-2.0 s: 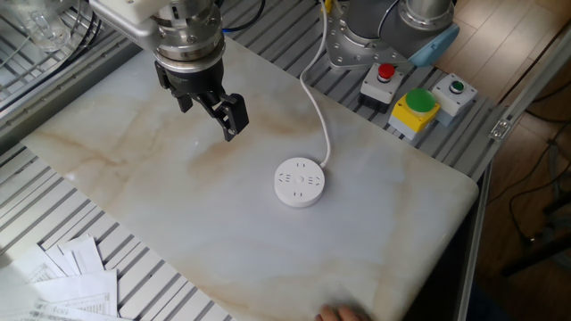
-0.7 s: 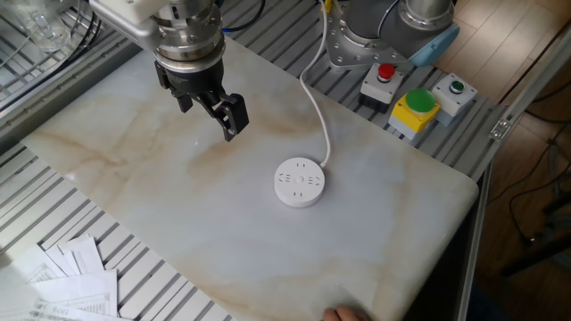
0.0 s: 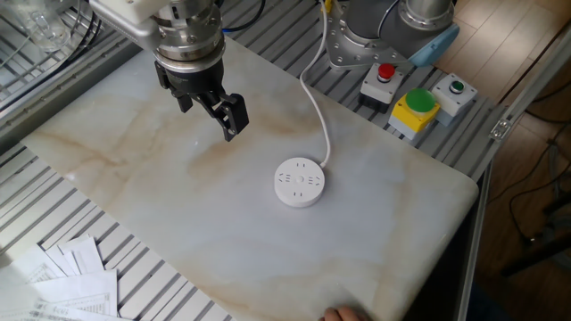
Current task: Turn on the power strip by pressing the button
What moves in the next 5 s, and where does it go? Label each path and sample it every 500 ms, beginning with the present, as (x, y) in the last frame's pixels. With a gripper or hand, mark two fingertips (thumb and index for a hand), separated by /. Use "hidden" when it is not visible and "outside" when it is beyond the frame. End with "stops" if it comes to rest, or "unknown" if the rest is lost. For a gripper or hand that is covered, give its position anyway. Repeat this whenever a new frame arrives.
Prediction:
round white power strip: (299, 182) (299, 182) (299, 182) (299, 182) (299, 182) (299, 182) (270, 170) (261, 163) (265, 160) (237, 149) (218, 135)
hand on the left: (373, 319)/(360, 314) (373, 319)/(360, 314) (372, 319)/(359, 312) (372, 319)/(359, 313) (372, 319)/(359, 313) (373, 312)/(352, 297) (309, 231)/(283, 225) (299, 202)/(278, 198) (327, 207)/(315, 201) stops
hand on the right: outside outside outside outside (515, 313)/(518, 300) (399, 219)/(392, 191) (318, 180)/(316, 167) (290, 163)/(290, 155) (296, 160)/(295, 152) (270, 151)/(269, 143) (251, 140)/(251, 132)
gripper: (229, 133)/(190, 107) (229, 133)/(190, 107) (207, 127)/(206, 127) (213, 131)/(212, 131) (228, 138)/(227, 137) (225, 133)/(224, 133) (225, 128)/(225, 127) (224, 127)/(223, 127) (228, 127)/(228, 127) (243, 138)/(242, 138) (260, 124)/(260, 124)

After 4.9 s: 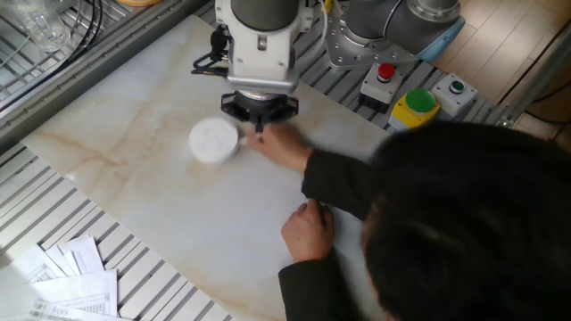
round white power strip: (214, 140) (231, 116) (237, 116) (237, 139) (231, 144) (232, 142) (233, 150) stops
hand on the right: (249, 144)/(248, 136) (262, 127)/(264, 120) (267, 130)/(267, 123) (269, 142)/(270, 135) (262, 144)/(261, 136) (263, 144)/(261, 136) (264, 147)/(261, 139) stops
gripper: (260, 129)/(259, 129) (247, 104)/(247, 104) (230, 111)/(230, 111) (226, 113)/(225, 113) (231, 124)/(231, 124) (226, 133)/(226, 133) (227, 137)/(226, 137) (228, 140)/(227, 141) stops

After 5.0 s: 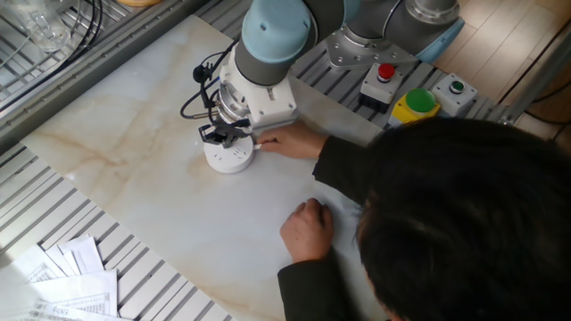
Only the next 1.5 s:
gripper: (227, 144)/(226, 144) (229, 147)/(229, 147) (235, 133)/(234, 133) (241, 123)/(240, 123)

